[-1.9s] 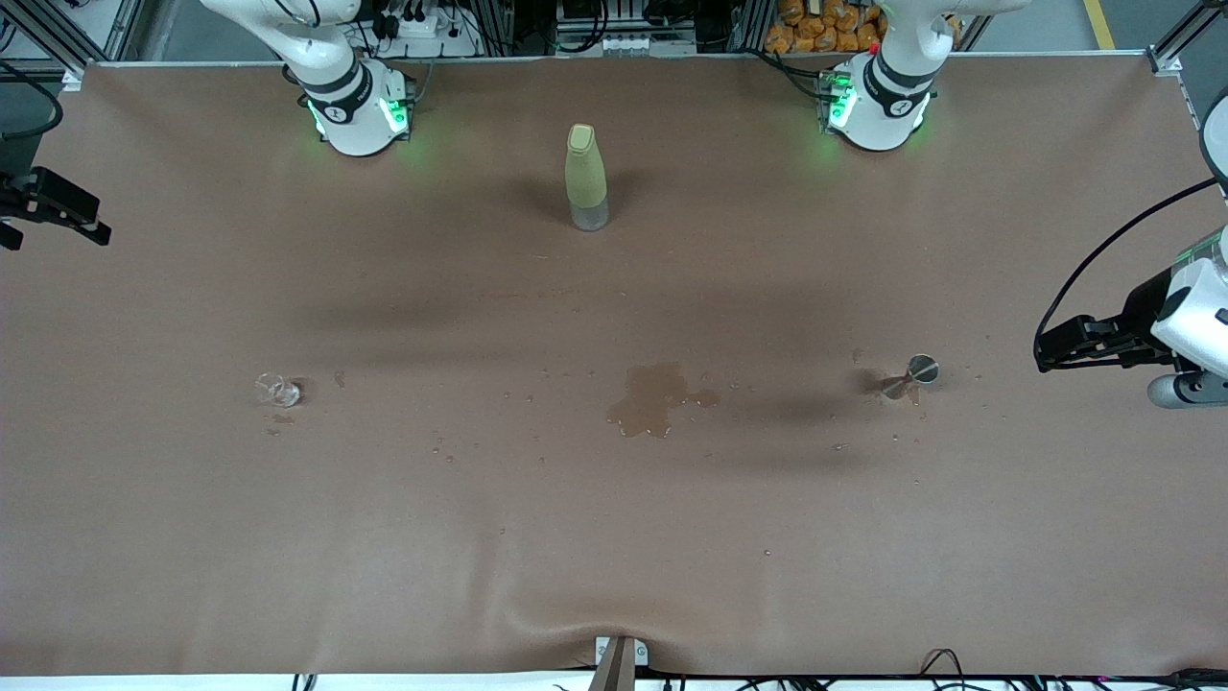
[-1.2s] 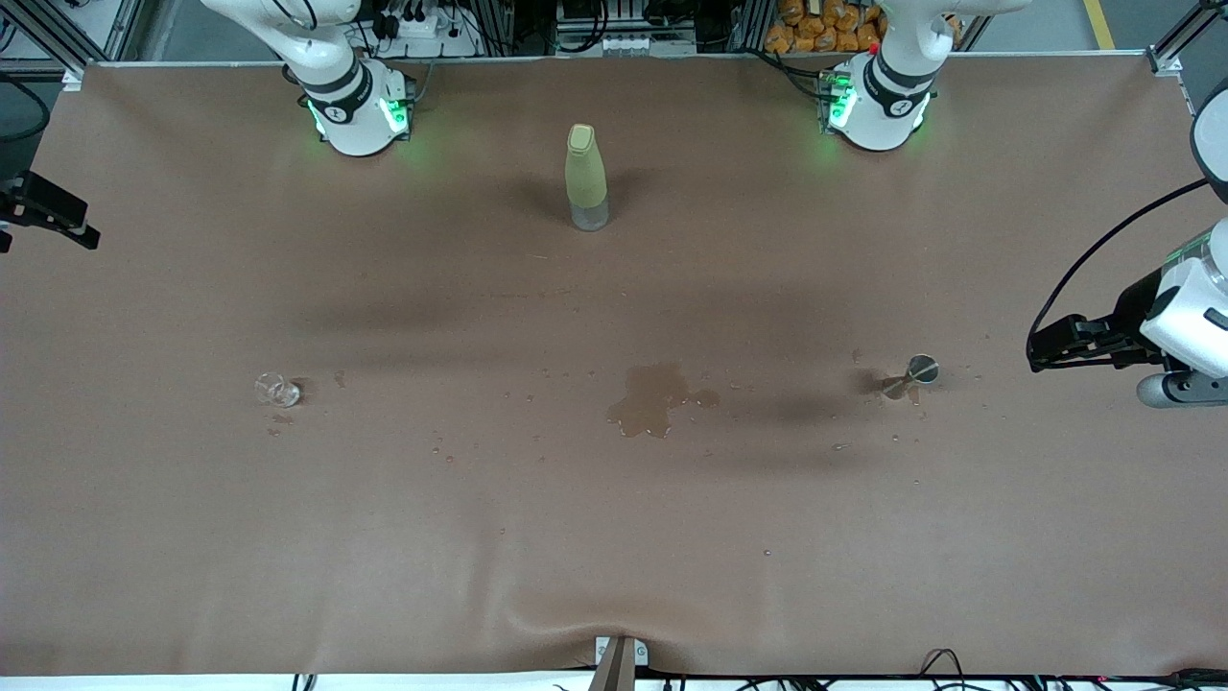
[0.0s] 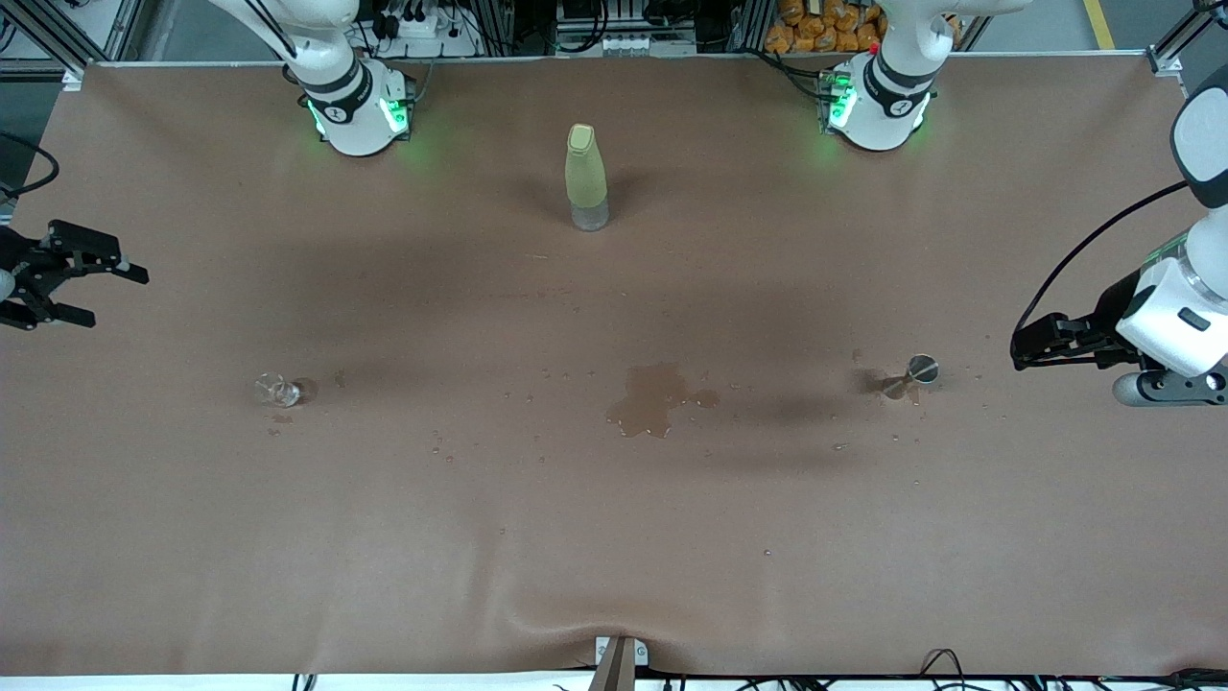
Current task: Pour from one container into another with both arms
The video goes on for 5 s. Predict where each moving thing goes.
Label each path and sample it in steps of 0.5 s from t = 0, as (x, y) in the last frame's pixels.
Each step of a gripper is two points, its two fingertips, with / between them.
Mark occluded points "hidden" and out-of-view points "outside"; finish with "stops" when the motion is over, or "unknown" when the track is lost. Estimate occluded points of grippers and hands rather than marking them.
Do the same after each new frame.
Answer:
robot's left gripper: (1018, 364)/(1093, 362) (1011, 358)/(1089, 367) (1025, 345)/(1097, 380) (1036, 338)/(1085, 391) (1020, 348)/(1039, 412) (990, 364)/(992, 422) (951, 361)/(947, 411) (915, 353)/(912, 402) (905, 355)/(902, 396) (899, 364)/(897, 387) (900, 376)/(899, 388)
robot's right gripper: (97, 319)/(146, 278) (101, 346)/(132, 292) (171, 372)/(182, 314) (218, 394)/(229, 340) (240, 412)/(253, 361) (265, 416)/(275, 367) (271, 416)/(282, 367) stops

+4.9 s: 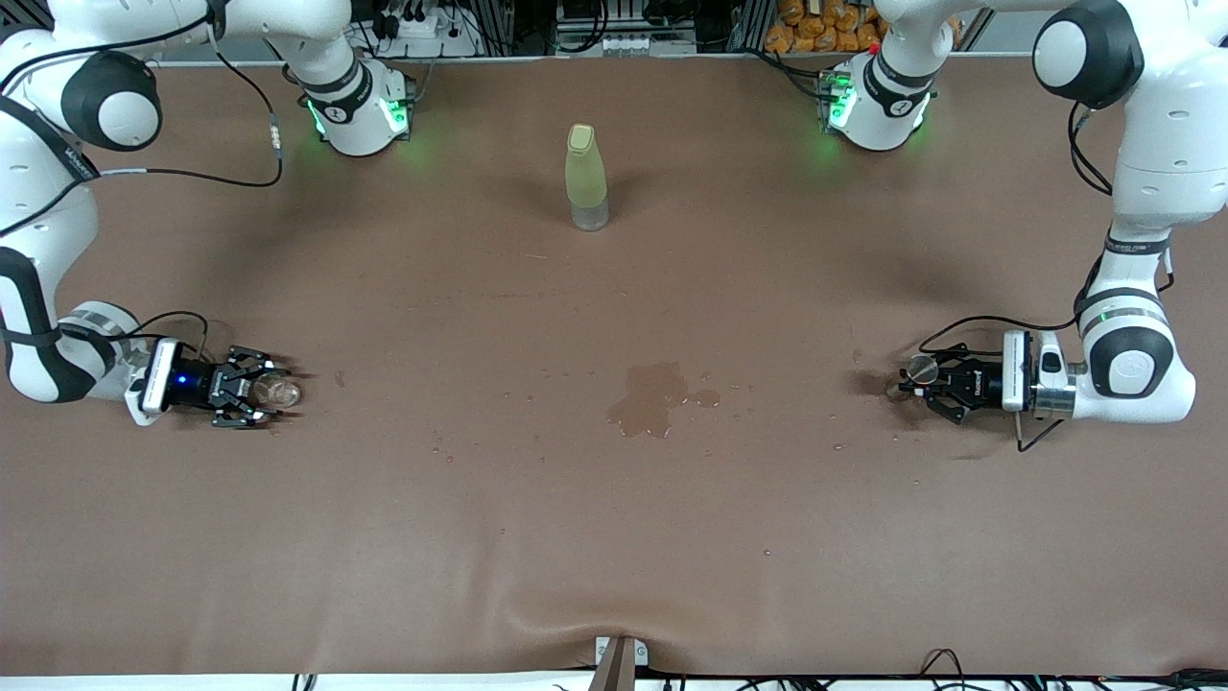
small clear glass: (278, 390) (276, 392) (294, 402) (334, 414) (396, 415) (436, 401) (487, 372) (531, 358) (544, 357) stops
metal jigger: (911, 378) (905, 400) (868, 413) (798, 420) (709, 420) (647, 414) (592, 402) (561, 393) stops
robot's left gripper: (900, 375)/(899, 386) (891, 400)/(891, 411) (853, 414)/(854, 426) (782, 418)/(782, 431) (696, 422)/(697, 436) (636, 415)/(637, 428) (583, 403)/(585, 415) (555, 394)/(557, 406) stops
robot's right gripper: (279, 411)/(287, 374) (282, 405)/(288, 380) (297, 400)/(298, 392) (369, 418)/(369, 410) (430, 415)/(429, 406) (473, 405)/(471, 396) (530, 368)/(531, 359) (580, 364)/(580, 355) (588, 363)/(589, 354) stops

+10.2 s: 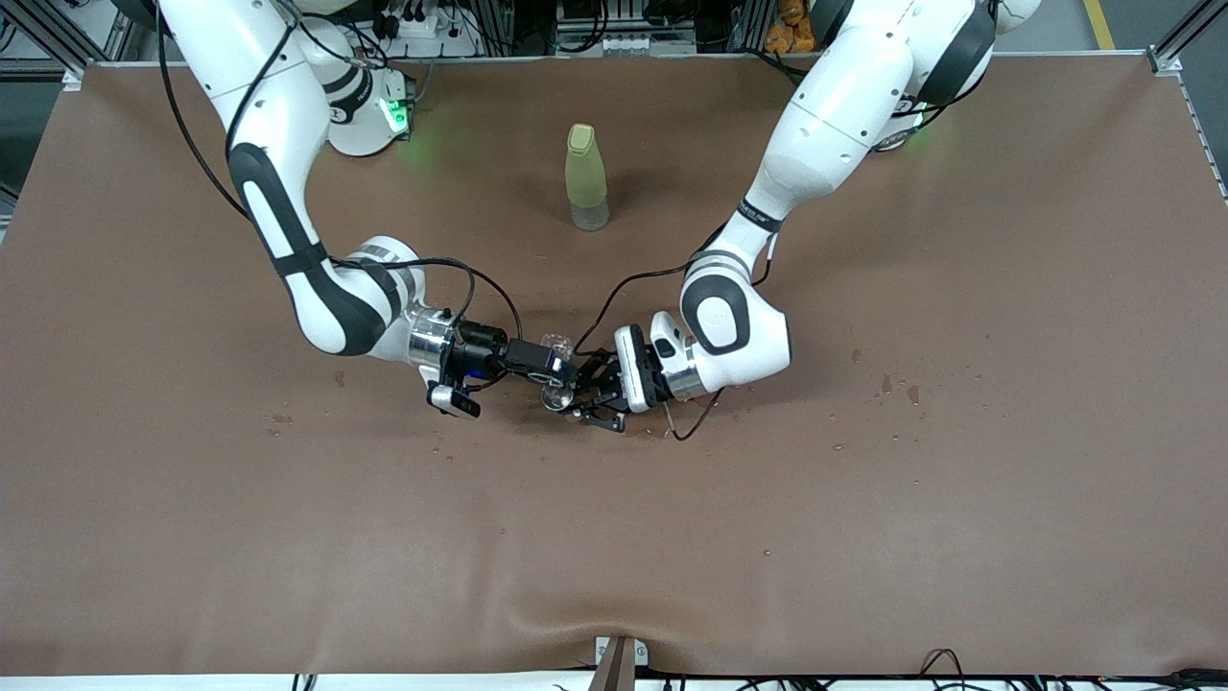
small clear glass: (555, 359) (554, 359) (553, 363) (547, 367) (512, 381) (413, 392) (310, 369) (271, 360) stops
metal jigger: (558, 395) (558, 395) (558, 395) (559, 397) (568, 405) (623, 426) (733, 416) (802, 406) (849, 396) (897, 386) (909, 384)
robot's left gripper: (556, 399)/(558, 411) (555, 399)/(558, 411) (555, 399)/(558, 411) (555, 399)/(557, 411) (558, 406)/(560, 418) (608, 435)/(611, 448) (717, 422)/(717, 435) (832, 396)/(831, 408) (890, 385)/(889, 397) (902, 381)/(902, 393) (898, 380)/(898, 391)
robot's right gripper: (593, 378)/(591, 375) (592, 378)/(591, 377) (592, 384)/(590, 383) (588, 389)/(586, 388) (559, 395)/(558, 391) (455, 402)/(455, 393) (330, 373)/(331, 365) (289, 353)/(290, 346) (274, 351)/(276, 344) (282, 361)/(283, 354) (283, 372)/(287, 347)

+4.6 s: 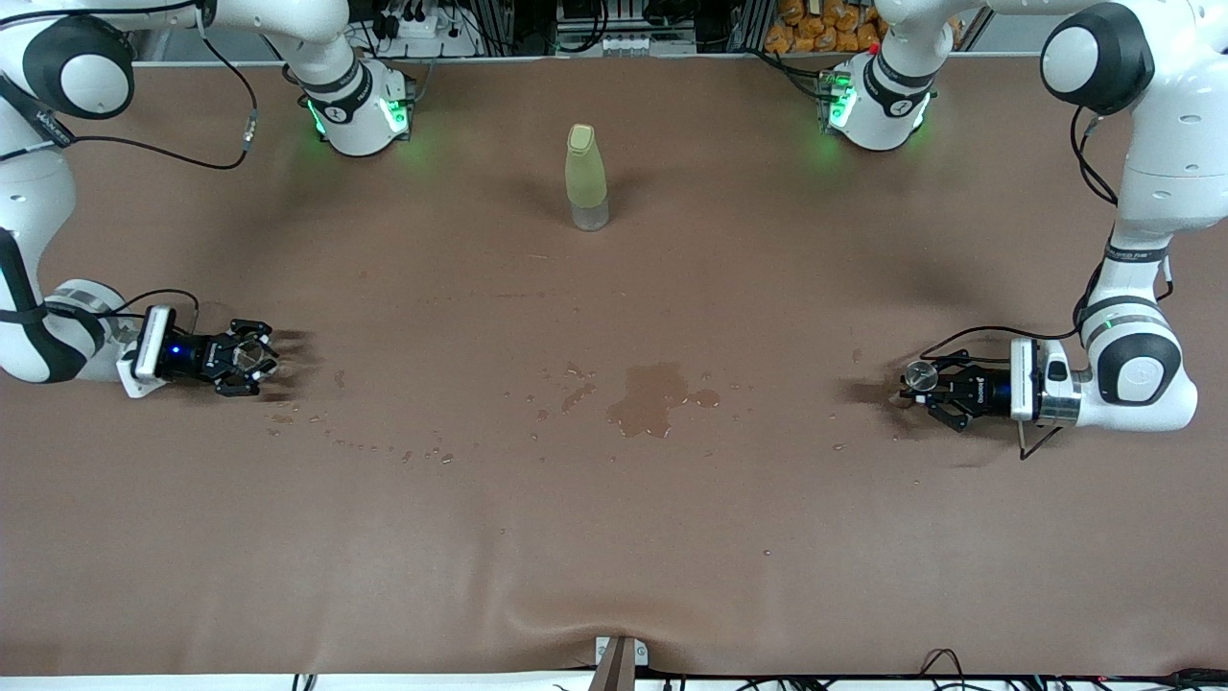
small clear glass: (255, 357) (268, 359) (279, 362) stops
robot's left gripper: (900, 381)/(900, 392) (899, 380)/(898, 391) (900, 379)/(899, 393) (901, 377)/(900, 394) (915, 378)/(914, 402) (947, 381)/(945, 406) (1011, 371)/(1013, 411) (1037, 350)/(1058, 403) (1001, 339)/(1061, 380) (988, 341)/(1062, 358) (980, 340)/(1057, 341)
robot's right gripper: (282, 362)/(284, 354) (284, 372)/(288, 346) (282, 378)/(287, 340) (270, 385)/(268, 339) (244, 423)/(239, 363) (226, 436)/(233, 375) (217, 406)/(247, 354) (175, 368)/(229, 331) (72, 315)/(146, 296) (12, 244)/(85, 250) (24, 240)/(94, 251)

